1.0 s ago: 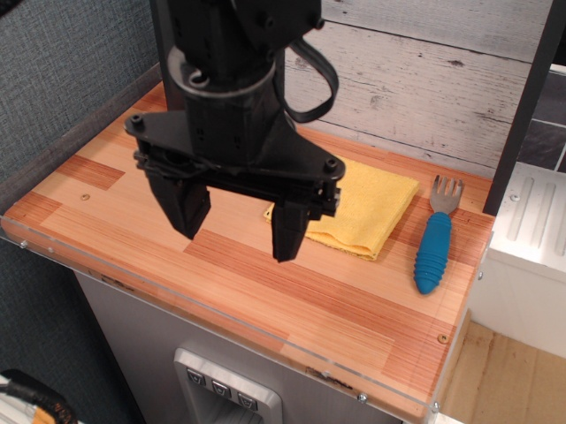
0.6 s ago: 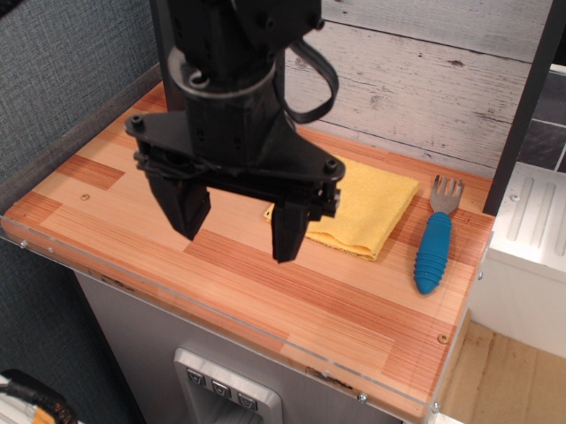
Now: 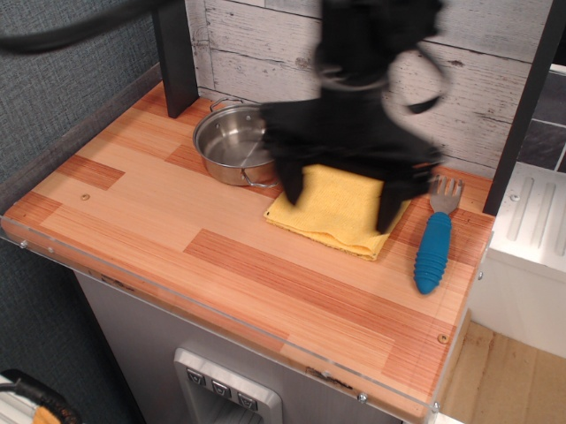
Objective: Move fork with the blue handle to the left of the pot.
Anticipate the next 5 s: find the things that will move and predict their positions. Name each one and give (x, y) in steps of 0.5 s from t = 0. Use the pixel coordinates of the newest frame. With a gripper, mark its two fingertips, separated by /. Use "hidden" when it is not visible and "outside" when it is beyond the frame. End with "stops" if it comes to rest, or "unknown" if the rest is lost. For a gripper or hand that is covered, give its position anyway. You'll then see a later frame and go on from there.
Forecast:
fork with blue handle: (439, 235) (439, 235) (439, 235) (439, 235) (439, 235) (444, 230) (445, 208) (407, 183) (294, 172) (205, 165) (146, 160)
black robot gripper: (294, 203)/(383, 232) (369, 188)/(447, 212) (402, 207)/(472, 224) (409, 220)/(470, 238) (415, 238)/(469, 255) (420, 240)/(459, 255) (420, 219)/(460, 233) (382, 197)/(422, 210) (269, 185)/(309, 201) (180, 180)/(217, 195) (119, 175)/(155, 189)

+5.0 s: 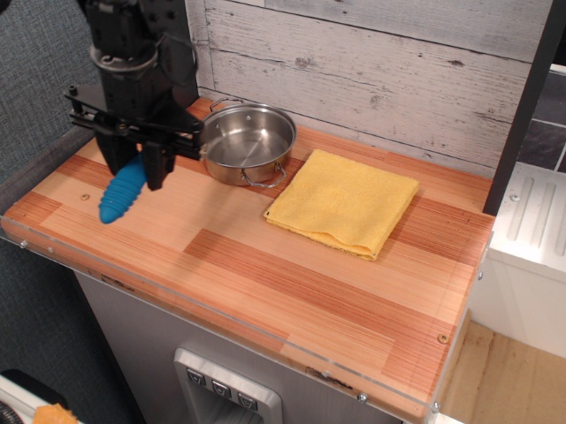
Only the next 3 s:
fork with blue handle: (146, 160) (139, 158) (147, 164) (154, 166) stops
black robot gripper: (119, 175)/(155, 189) (112, 172)/(145, 185) (122, 172)/(151, 185) (128, 173)/(158, 185) (125, 171)/(167, 187) (117, 162)/(166, 180) (111, 144)/(167, 163)

